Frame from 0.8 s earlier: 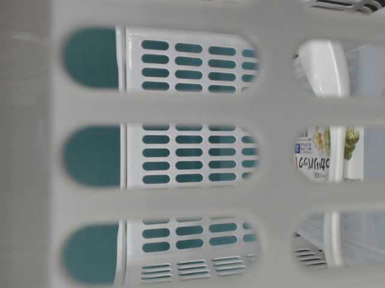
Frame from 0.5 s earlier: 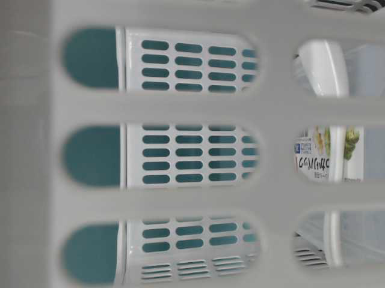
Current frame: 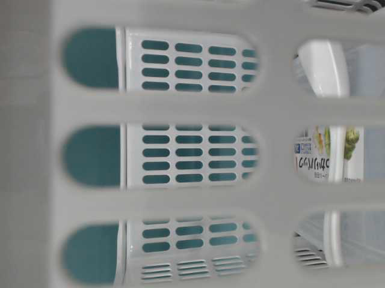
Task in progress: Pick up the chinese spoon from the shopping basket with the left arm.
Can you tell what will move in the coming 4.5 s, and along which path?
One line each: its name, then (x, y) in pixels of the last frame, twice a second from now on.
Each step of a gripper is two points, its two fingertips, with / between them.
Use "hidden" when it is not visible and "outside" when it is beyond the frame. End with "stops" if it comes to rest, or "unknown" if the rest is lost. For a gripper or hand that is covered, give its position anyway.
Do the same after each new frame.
white chinese spoon: (330, 138) (330, 138) (332, 138) (318, 138) (216, 140) (78, 144) stops
black robot gripper: outside (170, 176)/(159, 207) (299, 165)/(270, 196) (355, 158)/(321, 179) (235, 148)/(214, 155) (97, 136)/(84, 143) (96, 139)/(84, 145) stops

